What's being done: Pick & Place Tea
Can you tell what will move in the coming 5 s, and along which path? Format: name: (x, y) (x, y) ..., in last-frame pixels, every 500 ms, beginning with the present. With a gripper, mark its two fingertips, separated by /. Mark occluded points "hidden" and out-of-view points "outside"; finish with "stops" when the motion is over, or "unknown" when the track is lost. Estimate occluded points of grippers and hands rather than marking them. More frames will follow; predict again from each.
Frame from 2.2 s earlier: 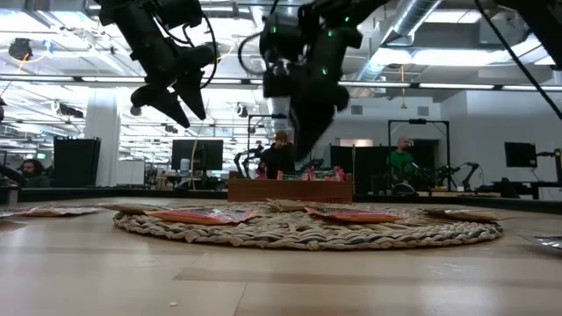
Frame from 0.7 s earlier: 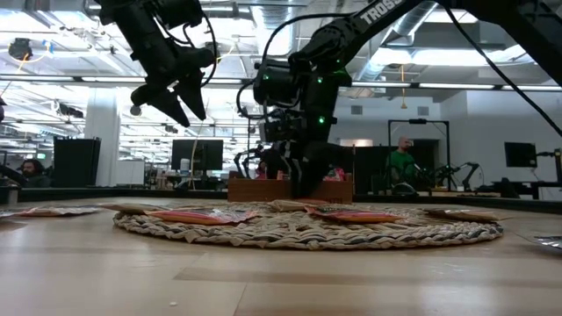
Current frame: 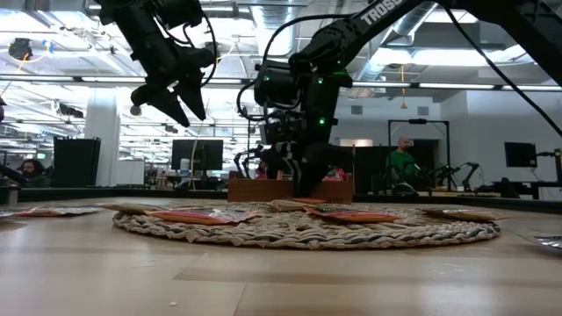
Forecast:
orange tea packet: (305, 202) (305, 202) (305, 203) (305, 203) (305, 203) (305, 203) (305, 203) (311, 200) (309, 198) (306, 198) (297, 165)
robot's right gripper: (299, 204)/(298, 204) (299, 204)/(299, 204) (301, 203)/(301, 203) (300, 185)/(300, 185) (296, 182)/(295, 181) (304, 194)/(301, 193) (302, 198)/(299, 196) (308, 207)/(305, 205) (307, 207)/(307, 207) (307, 201)/(307, 201) (300, 161)/(300, 161)

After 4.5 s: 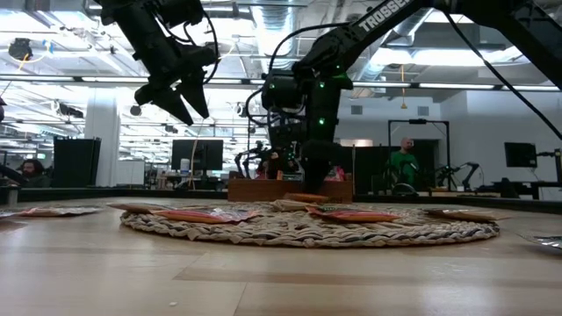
orange tea packet: (306, 198) (297, 165) (290, 148) (292, 157) (292, 162) (293, 167) (293, 168) (293, 171) (292, 179) stops
robot's left gripper: (193, 123)/(207, 117) (183, 127)/(196, 123) (167, 131)/(181, 130) (175, 128)/(190, 126) (179, 126)/(194, 123) (179, 126)/(194, 123) (179, 126)/(194, 123) (179, 126)/(194, 123) (179, 126)/(194, 123) (179, 129)/(193, 124) (179, 125)/(192, 118)
robot's right gripper: (307, 201)/(307, 201) (300, 161)/(300, 161) (291, 141)/(291, 141) (296, 152)/(296, 152) (297, 158)/(297, 158) (294, 162)/(294, 162) (294, 164)/(294, 164) (294, 165)/(294, 165) (294, 167)/(295, 163) (320, 148)/(319, 144) (377, 90)/(376, 91)

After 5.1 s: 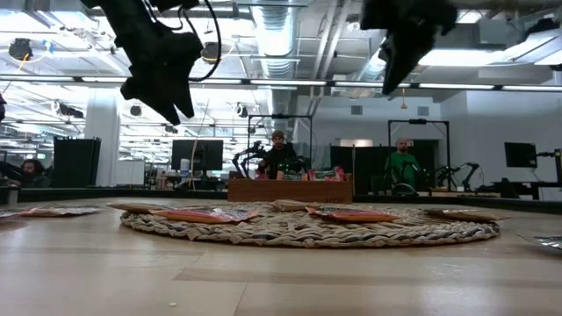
orange tea packet: (352, 214) (352, 214) (352, 214) (352, 214) (352, 215) (352, 214) (351, 212) (350, 209) (349, 208) (360, 194) (341, 203)
orange tea packet: (205, 215) (205, 215) (205, 215) (205, 215) (205, 215) (210, 215) (219, 215) (227, 214) (241, 214) (247, 213) (247, 213)
round woven placemat: (310, 225) (310, 225) (310, 225) (310, 225) (309, 225) (310, 224) (314, 223) (318, 221) (323, 220) stops
tan tea packet: (145, 208) (145, 208) (145, 208) (145, 208) (144, 208) (149, 208) (158, 208) (166, 208) (178, 208) (184, 208) (184, 208)
brown tea packet: (297, 205) (297, 205) (297, 205) (297, 205) (296, 205) (298, 205) (301, 205) (304, 205) (309, 205) (311, 205) (296, 204)
robot's left gripper: (180, 123)/(192, 116) (186, 118)/(197, 109) (165, 135)/(174, 131) (152, 163)/(161, 157) (155, 161)/(163, 156) (156, 161)/(163, 156) (156, 161)/(163, 156) (157, 161)/(163, 156) (160, 159)/(166, 154) (162, 158)/(169, 153) (168, 156)/(175, 150)
robot's right gripper: (388, 92)/(385, 94) (364, 128)/(358, 129) (358, 169)/(350, 170) (368, 174)/(359, 176) (346, 200)/(339, 201) (347, 220)/(342, 220) (348, 222)/(347, 222) (352, 222)/(352, 222) (350, 198)/(350, 198) (366, 177)/(366, 177) (331, 128)/(331, 128)

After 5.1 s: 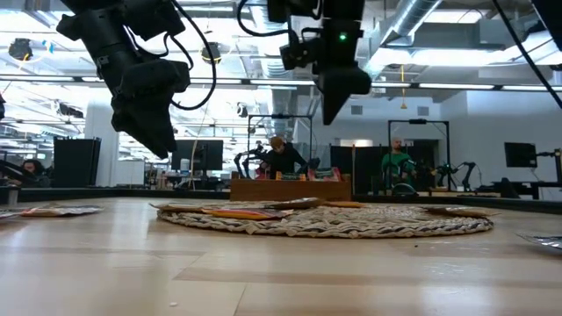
orange tea packet: (338, 205) (338, 205) (338, 205) (338, 205) (340, 203) (343, 200) (346, 198) (326, 178) (305, 156) (287, 140) (290, 160)
orange tea packet: (247, 213) (247, 213) (247, 213) (247, 213) (247, 213) (248, 213) (248, 213) (252, 213) (256, 213) stops
robot's left gripper: (168, 156)/(175, 150) (168, 156)/(174, 150) (168, 156)/(175, 150) (168, 156)/(175, 150) (168, 156)/(175, 150) (168, 155)/(175, 150) (169, 155)/(176, 149) (171, 154)/(179, 148) (175, 152)/(183, 146) (176, 151)/(184, 146) (179, 150)/(187, 144)
robot's right gripper: (327, 125)/(327, 125) (330, 136)/(330, 136) (331, 165)/(329, 166) (333, 184)/(331, 184) (336, 193)/(332, 192) (347, 213)/(343, 212) (344, 210)/(343, 210) (329, 171)/(329, 171) (290, 135)/(290, 135) (287, 133)/(287, 133) (290, 164)/(290, 164)

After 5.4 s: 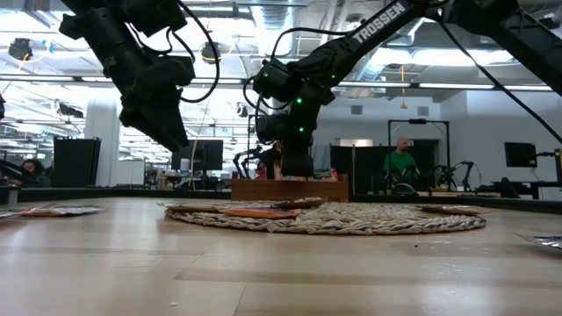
robot's left gripper: (179, 149)/(187, 144) (179, 149)/(187, 144) (179, 149)/(187, 144) (179, 150)/(188, 143) (177, 151)/(185, 141) (210, 114)/(217, 94) (256, 108)/(265, 89) (255, 152)/(259, 137) (264, 181)/(266, 170) (258, 194)/(257, 190) (253, 208)/(249, 209)
robot's right gripper: (288, 168)/(288, 168) (286, 173)/(286, 173) (291, 173)/(290, 167) (319, 120)/(320, 114) (380, 67)/(382, 67) (432, 99)/(434, 106) (437, 109)/(437, 117) (434, 106)/(433, 115) stops

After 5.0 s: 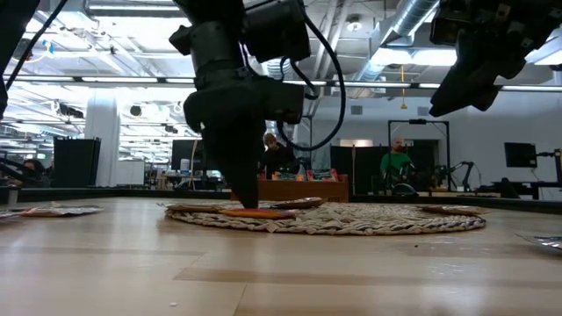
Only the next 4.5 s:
orange tea packet: (258, 213) (257, 213) (256, 212) (256, 212) (262, 202) (292, 160) (323, 117) (350, 92) (361, 87) (362, 87)
robot's left gripper: (254, 208)/(251, 208) (251, 210)/(248, 212) (250, 211)/(248, 212) (250, 211)/(248, 212) (256, 205)/(255, 205) (251, 182)/(251, 182) (307, 100)/(307, 100) (329, 76)/(329, 76) (345, 67)/(345, 67) (345, 69)/(345, 69)
robot's right gripper: (434, 106)/(432, 114) (433, 103)/(431, 112) (432, 103)/(430, 112) (432, 103)/(430, 112) (432, 103)/(430, 112) (432, 103)/(430, 112) (409, 74)/(407, 86) (374, 64)/(374, 84) (368, 68)/(369, 86) (366, 62)/(366, 73)

